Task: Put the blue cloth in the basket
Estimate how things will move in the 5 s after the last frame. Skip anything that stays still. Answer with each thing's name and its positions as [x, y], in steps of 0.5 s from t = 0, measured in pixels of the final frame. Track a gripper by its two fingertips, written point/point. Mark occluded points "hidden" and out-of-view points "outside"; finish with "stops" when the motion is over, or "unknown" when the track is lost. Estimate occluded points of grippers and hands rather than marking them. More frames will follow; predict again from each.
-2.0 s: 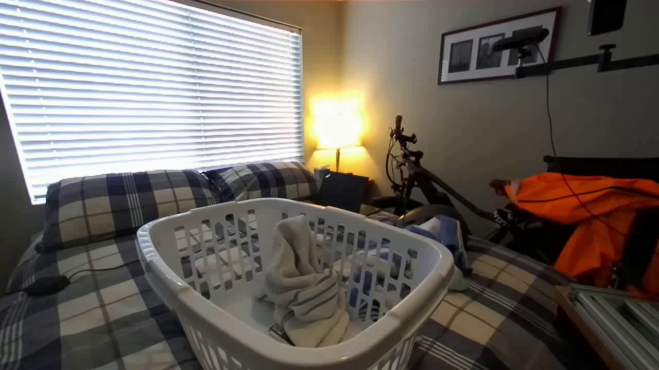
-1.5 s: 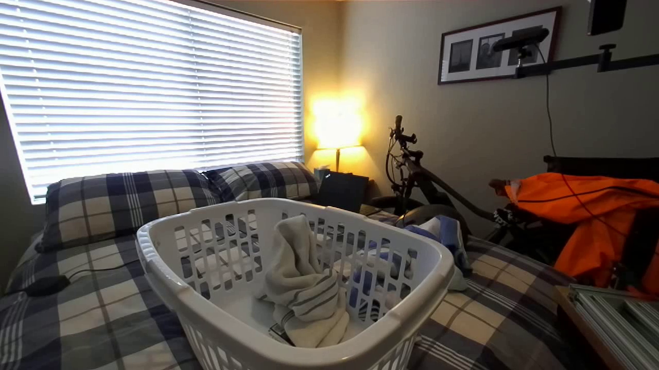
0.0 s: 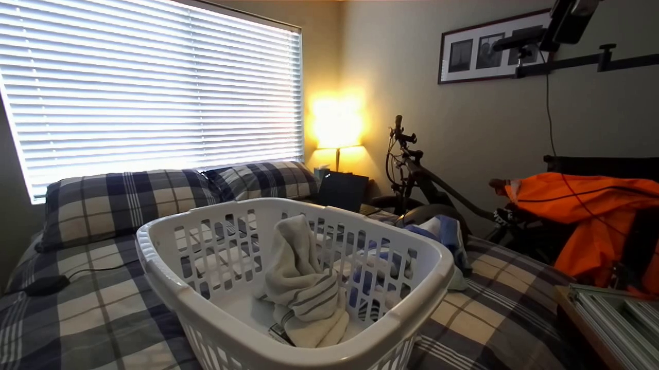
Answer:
gripper: [545, 50]/[560, 42] [542, 51]/[555, 43] [509, 66]/[512, 51] [490, 106]/[480, 95] [480, 143]/[462, 140] [474, 171]/[452, 171] [466, 205]/[441, 207] [460, 231]/[434, 234] [463, 240]/[436, 244] [463, 240]/[436, 244] [462, 246]/[434, 250]

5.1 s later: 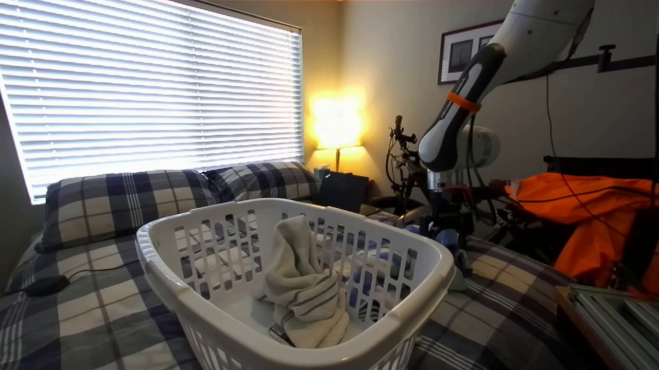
light blue cloth: [444, 276] [444, 276] [444, 276] hidden hidden hidden hidden [412, 232] [401, 221] [376, 192] [351, 180]
gripper: [462, 249]/[434, 254] [457, 264]/[430, 270] [447, 270]/[420, 274] [444, 281]/[430, 283] [430, 274]/[428, 274] [420, 248]/[418, 249] [414, 225]/[412, 226] [417, 225]/[416, 226] [406, 218]/[404, 219] [378, 183]/[376, 185] [355, 171]/[354, 173]

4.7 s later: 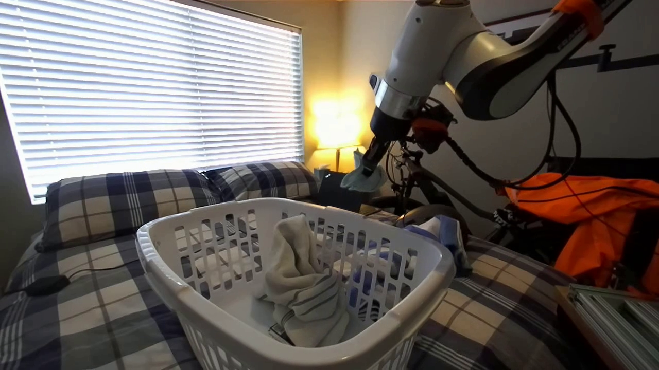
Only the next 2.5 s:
light blue cloth: [364, 176] [340, 184] [332, 255] [331, 308] [331, 318] [331, 319]
gripper: [367, 173]/[365, 174] [344, 178]/[343, 180] [335, 246]/[335, 248] [338, 270]/[341, 290] [344, 243]/[343, 271] [337, 205]/[324, 220]

